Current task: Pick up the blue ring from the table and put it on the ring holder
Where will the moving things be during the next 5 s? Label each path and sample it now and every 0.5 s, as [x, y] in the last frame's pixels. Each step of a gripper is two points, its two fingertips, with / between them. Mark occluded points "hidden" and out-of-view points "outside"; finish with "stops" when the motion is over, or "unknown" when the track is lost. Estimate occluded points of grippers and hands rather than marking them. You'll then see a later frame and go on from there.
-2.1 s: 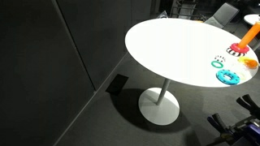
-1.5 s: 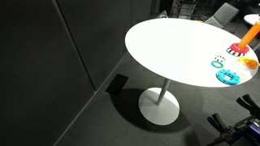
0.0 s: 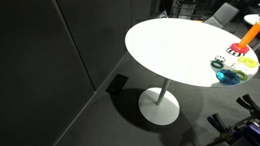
blue ring: [228, 77] [228, 77] [228, 77] [228, 77] [228, 77] [228, 77] [228, 77] [228, 77] [227, 76] [235, 65] [242, 53]
robot gripper: outside outside [253, 61]/[255, 56] [242, 70]/[245, 64] [233, 78]/[237, 70] [228, 81]/[231, 73] [224, 83]/[228, 75] [225, 81]/[228, 75] [225, 80]/[227, 76] [231, 69]/[234, 64] [238, 57]/[240, 53]

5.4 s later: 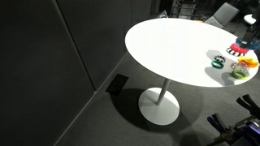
blue ring: [247, 44] [256, 31] hidden hidden hidden [258, 20] [258, 22] [253, 30] [243, 43] stops
robot gripper: [243, 47]/[245, 43] [253, 33]/[255, 29] outside outside outside [258, 22]/[258, 19] [256, 23]/[258, 20] [254, 24]/[257, 20] [253, 24]/[258, 19] [255, 23]/[258, 18] [258, 22]/[258, 17]

